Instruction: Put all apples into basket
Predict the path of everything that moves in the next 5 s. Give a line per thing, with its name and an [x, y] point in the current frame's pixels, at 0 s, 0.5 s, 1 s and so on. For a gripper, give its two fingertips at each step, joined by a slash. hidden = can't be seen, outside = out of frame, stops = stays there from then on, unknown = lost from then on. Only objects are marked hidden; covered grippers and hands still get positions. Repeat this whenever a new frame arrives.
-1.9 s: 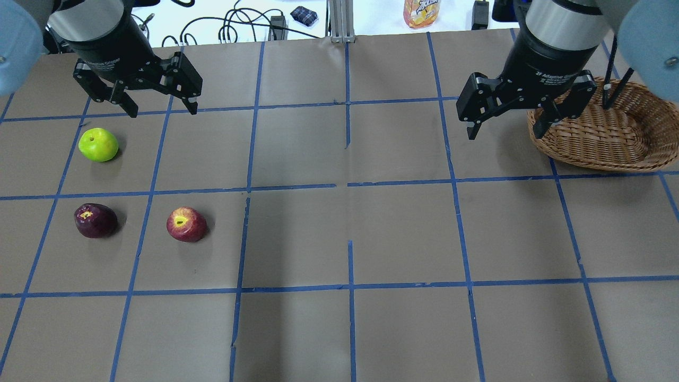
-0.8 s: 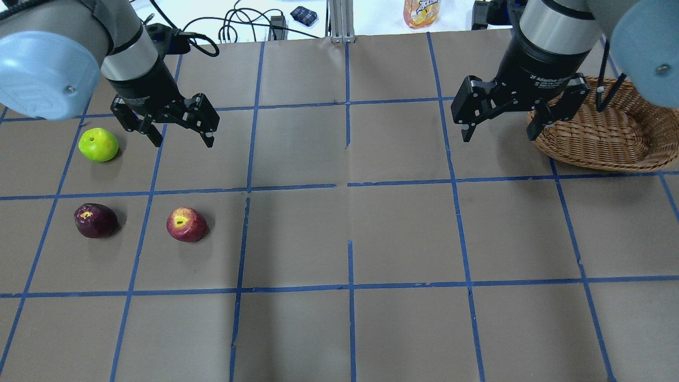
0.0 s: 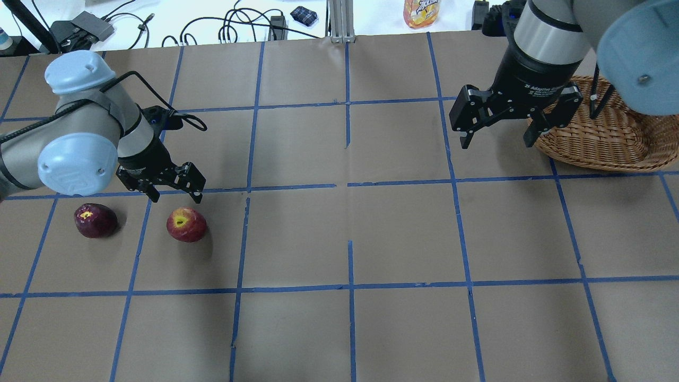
red apple: [187, 225] [187, 225] [183, 224] [206, 213] [262, 204] [340, 205] [361, 209] [368, 209] stops
robot's left gripper: [163, 204]/[201, 205] [166, 220]/[203, 222] [166, 225]/[200, 225] [172, 212]/[203, 212] [250, 207]/[283, 200] [330, 209]/[365, 201] [343, 212]/[377, 205] [340, 198]/[380, 190] [276, 160]/[319, 155] [133, 154]/[176, 157] [58, 187]/[96, 194]
robot's right gripper: [466, 144]/[524, 142] [470, 133]/[531, 131] [470, 138]/[531, 136] [472, 141]/[532, 139] [468, 143]/[528, 142] [465, 145]/[522, 144] [466, 148]/[522, 147] [470, 148]/[526, 148] [462, 141]/[514, 141] [424, 148]/[471, 152] [369, 169]/[411, 174]

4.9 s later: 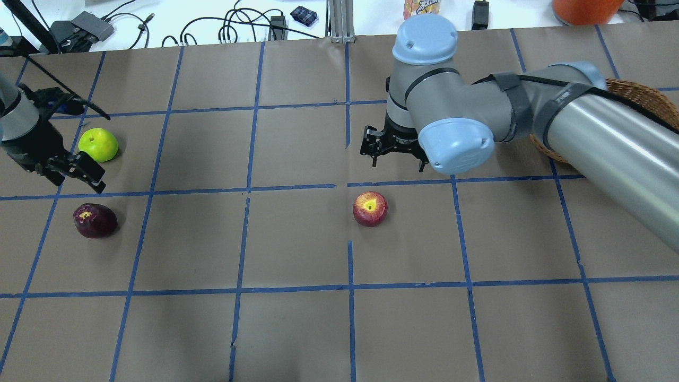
red apple: [370, 209] [370, 209] [370, 209] [372, 210] [370, 201] [403, 163] [484, 124] [593, 110] [639, 116] [650, 123] [648, 126]
dark purple apple: [97, 221] [97, 221] [97, 221] [97, 221] [97, 221] [93, 217] [132, 205] [228, 189] [303, 180] [341, 171] [351, 174]
robot's left gripper: [65, 181]/[104, 187] [60, 190]/[94, 200] [64, 211]/[97, 217] [72, 223]/[105, 227] [79, 222]/[111, 226] [80, 220]/[110, 224] [88, 198]/[119, 202] [195, 184]/[229, 183] [295, 186]/[329, 180] [325, 175]/[359, 169] [336, 179]/[370, 174]
robot's right gripper: [378, 163]/[421, 168] [356, 184]/[396, 189] [356, 198]/[395, 203] [355, 207]/[393, 211] [353, 205]/[385, 209] [371, 164]/[405, 170] [461, 108]/[498, 111] [572, 102]/[610, 97] [622, 117]/[657, 109] [630, 123]/[663, 114] [633, 118]/[673, 105]

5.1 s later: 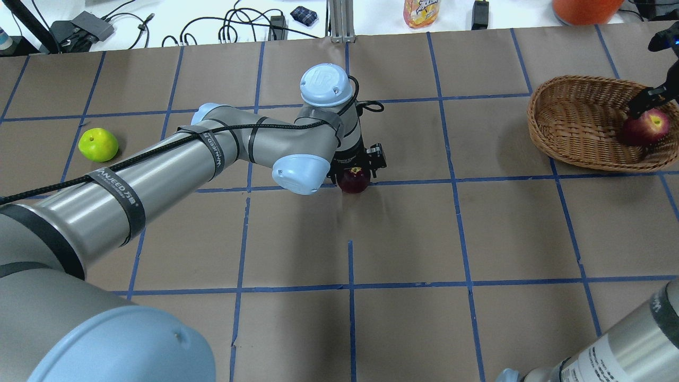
dark purple apple: [353, 176] [353, 174] [353, 174] [353, 174] [353, 174] [353, 174] [353, 174] [353, 174] [364, 160] [422, 126] [498, 122]
green apple: [99, 144] [99, 144] [99, 144] [99, 144] [99, 144] [98, 144] [97, 144] [96, 144] [112, 134] [189, 127] [258, 140]
robot's left gripper: [336, 180]/[372, 174] [318, 158]/[357, 151] [211, 135]/[250, 132] [107, 132]/[143, 133] [80, 130]/[116, 132] [72, 138]/[107, 141] [81, 146]/[112, 149] [83, 145]/[112, 148] [95, 133]/[124, 135] [184, 131]/[219, 128] [306, 147]/[342, 140]
robot's right gripper: [636, 114]/[677, 101] [614, 104]/[660, 93] [511, 100]/[559, 97] [403, 127]/[446, 132] [353, 147]/[392, 153] [337, 161]/[376, 168] [336, 167]/[372, 173] [337, 172]/[371, 177] [338, 158]/[372, 164] [407, 118]/[444, 127] [527, 108]/[569, 108]

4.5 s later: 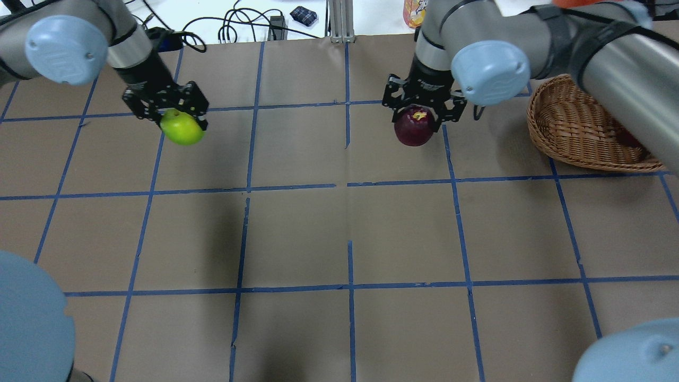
dark purple apple: [415, 126] [491, 122] [566, 119] [612, 122] [616, 128] stops
green apple: [182, 126] [252, 139] [321, 151] [356, 165] [355, 169] stops
robot's left gripper: [171, 130]/[205, 128] [299, 145]/[335, 139] [338, 161]/[373, 154] [338, 171]/[371, 165] [334, 174]/[371, 169] [321, 155]/[361, 151] [240, 125]/[289, 124] [153, 124]/[208, 123] [136, 125]/[193, 121] [129, 134]/[187, 131] [129, 132]/[187, 130]
robot's right gripper: [397, 121]/[434, 130] [517, 108]/[558, 109] [587, 114]/[625, 109] [597, 118]/[632, 111] [603, 128]/[637, 122] [603, 123]/[643, 116] [536, 100]/[581, 97] [425, 101]/[467, 111] [353, 130]/[390, 142] [339, 149]/[375, 160] [334, 160]/[368, 171]

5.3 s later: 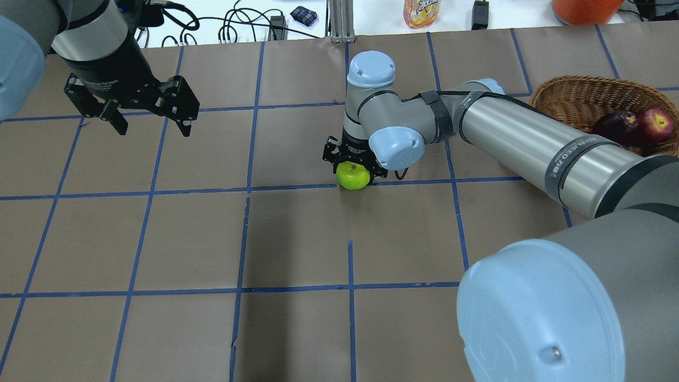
green apple: [354, 173] [405, 145] [455, 117] [511, 95] [571, 102] [589, 111] [581, 118] [573, 126] [569, 129] stops
robot's right gripper: [337, 171]/[370, 181] [339, 157]/[372, 168] [392, 112]/[428, 123] [495, 95]/[536, 96] [553, 105]/[592, 101] [564, 116]/[601, 112] [556, 127]/[591, 124] [557, 127]/[595, 124] [568, 118]/[611, 115] [558, 111]/[611, 114] [494, 128]/[552, 132]

